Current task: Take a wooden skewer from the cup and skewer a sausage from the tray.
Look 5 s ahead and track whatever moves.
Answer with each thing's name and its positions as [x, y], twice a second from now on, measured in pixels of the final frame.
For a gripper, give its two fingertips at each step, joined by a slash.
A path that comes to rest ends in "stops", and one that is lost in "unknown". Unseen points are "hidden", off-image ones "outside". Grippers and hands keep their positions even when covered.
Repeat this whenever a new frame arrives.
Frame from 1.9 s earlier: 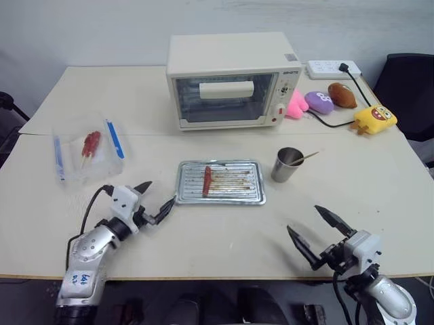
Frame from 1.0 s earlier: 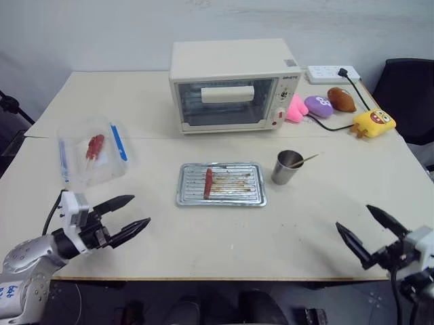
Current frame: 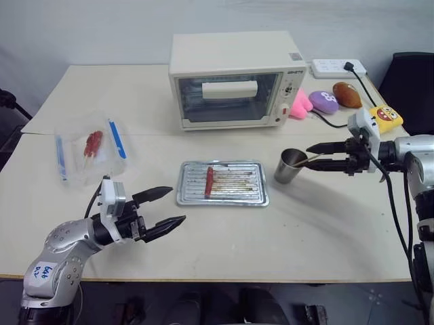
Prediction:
wooden skewer: [302, 162] [295, 165] [313, 123] [258, 156] [235, 170] [233, 171] [174, 177] [138, 181] [136, 183] [140, 184] [143, 182]
steel cup: [290, 166] [288, 172] [285, 169] [285, 169] [285, 169] [285, 169] [285, 169] [285, 169] [284, 168] [281, 168] [280, 167]
left gripper: [173, 188]/[186, 216] [174, 188]/[188, 215] [183, 179]/[195, 207] [206, 165]/[216, 192] [219, 166]/[224, 180] [220, 172]/[222, 176] [164, 179]/[166, 182] [129, 185]/[132, 188] [129, 187]/[132, 190] [134, 187]/[136, 190] [137, 186]/[139, 188]
right gripper: [302, 164]/[306, 150] [307, 155]/[306, 152] [340, 105]/[338, 102] [284, 138]/[283, 134] [257, 155]/[256, 151] [253, 157]/[251, 149] [308, 200]/[315, 176] [259, 207]/[270, 178] [213, 196]/[227, 172] [194, 193]/[209, 169] [200, 188]/[207, 175]

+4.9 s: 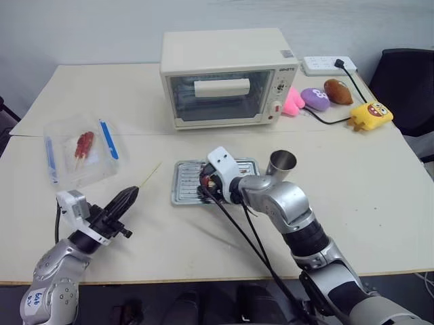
wooden skewer: [143, 183] [145, 180] [146, 179] [146, 179] [147, 178] [149, 177] [151, 177] [152, 177] [152, 177] [152, 177] [158, 193]
red sausage: [207, 181] [205, 179] [204, 179] [205, 179] [212, 180] [218, 181] [220, 192] [221, 195] [221, 192] [219, 189] [226, 185]
left gripper: [136, 186]/[139, 189] [139, 183]/[141, 186] [140, 182]/[142, 184] [140, 181]/[142, 183] [141, 179]/[143, 182] [142, 178]/[144, 181] [146, 178]/[147, 181] [146, 178]/[148, 181] [146, 178]/[148, 181] [146, 178]/[147, 181] [151, 193]/[152, 196]
right gripper: [199, 188]/[205, 175] [206, 186]/[211, 177] [206, 185]/[211, 177] [207, 185]/[212, 177] [215, 185]/[219, 177] [222, 186]/[226, 177] [227, 199]/[232, 185] [225, 200]/[231, 185] [224, 197]/[228, 187] [223, 194]/[226, 186] [233, 189]/[235, 180]

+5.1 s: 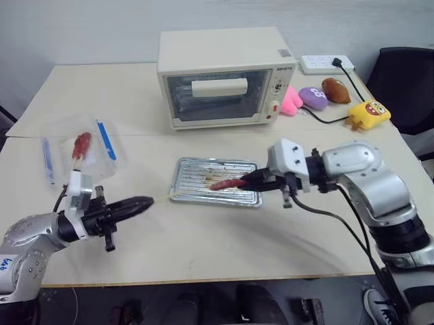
wooden skewer: [161, 199] [180, 212] [184, 209] [186, 208] [187, 206] [189, 205] [190, 204] [186, 205] [188, 206] [192, 205] [198, 204]
red sausage: [229, 183] [238, 198] [240, 198] [240, 198] [241, 198] [240, 198] [240, 198] [240, 198] [240, 198] [238, 198] [233, 199]
left gripper: [153, 198]/[154, 202] [169, 210]/[170, 214] [171, 207]/[171, 211] [175, 206]/[175, 210] [176, 204]/[176, 208] [177, 203]/[177, 207] [178, 203]/[179, 207] [174, 204]/[174, 208] [176, 204]/[176, 208] [180, 204]/[180, 208] [185, 202]/[186, 207]
right gripper: [237, 188]/[239, 179] [245, 201]/[246, 192] [247, 202]/[248, 193] [246, 201]/[248, 192] [246, 200]/[248, 192] [246, 200]/[248, 192] [246, 200]/[247, 192] [246, 200]/[248, 192] [246, 200]/[248, 192] [245, 200]/[246, 192] [239, 203]/[240, 194]

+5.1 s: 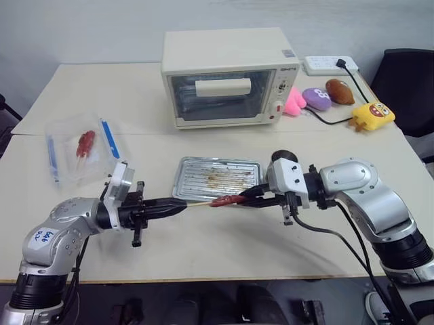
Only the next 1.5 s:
wooden skewer: [199, 204] [203, 202] [197, 196] [161, 170]
red sausage: [231, 200] [227, 200] [220, 192] [184, 156]
left gripper: [186, 202]/[187, 207] [191, 200]/[191, 204] [185, 195]/[185, 199] [150, 172]/[151, 176]
right gripper: [237, 203]/[239, 195] [231, 203]/[233, 195] [237, 209]/[236, 188] [261, 209]/[262, 163]

